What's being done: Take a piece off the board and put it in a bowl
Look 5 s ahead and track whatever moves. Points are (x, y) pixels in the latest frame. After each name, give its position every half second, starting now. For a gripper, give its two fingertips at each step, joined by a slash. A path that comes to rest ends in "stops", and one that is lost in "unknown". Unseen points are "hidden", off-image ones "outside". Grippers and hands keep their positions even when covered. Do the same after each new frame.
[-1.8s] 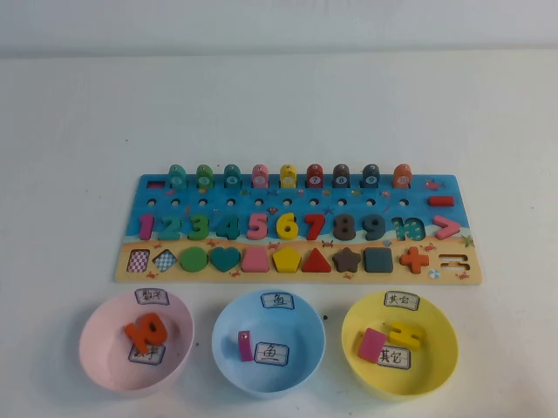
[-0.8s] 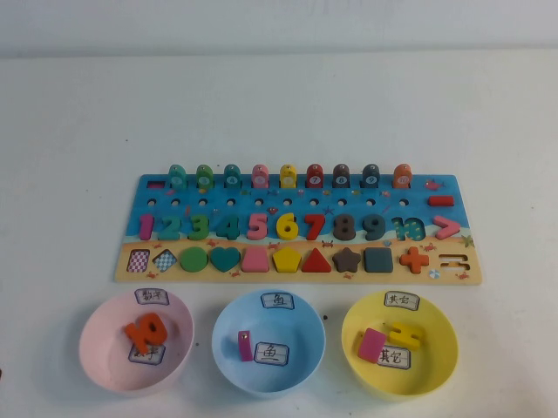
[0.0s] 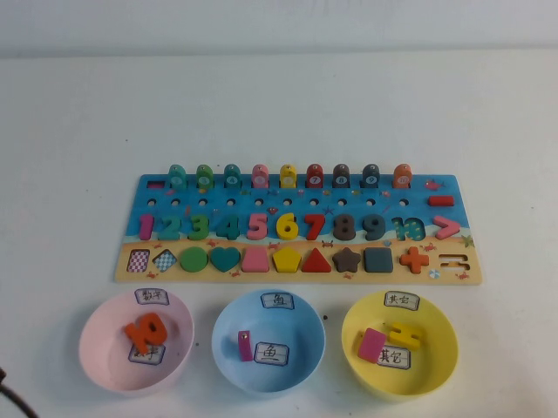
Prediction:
robot's left gripper: outside (25, 241)/(25, 241) (112, 218)/(112, 218) (131, 215)/(147, 217) (125, 231)/(150, 233) (128, 229)/(152, 232) (131, 229)/(155, 232) (136, 230)/(154, 232) (137, 233)/(154, 235) (140, 230)/(155, 231) (145, 230)/(150, 231)

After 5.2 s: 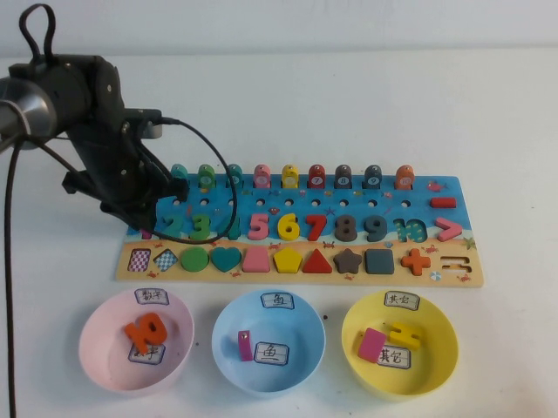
magenta number 1 piece: (146, 224) hidden (101, 236) (104, 300) (113, 339) (120, 336) (118, 336) (117, 348) stops
robot's left gripper: (143, 224)/(148, 224) (126, 192)/(131, 193) (77, 267)/(83, 269) (88, 359)/(93, 360) (103, 351)/(108, 353) (116, 355)/(121, 357) (109, 345)/(115, 345) (109, 353)/(119, 354) (98, 328)/(125, 330) (48, 280)/(48, 281) (17, 375)/(17, 376)

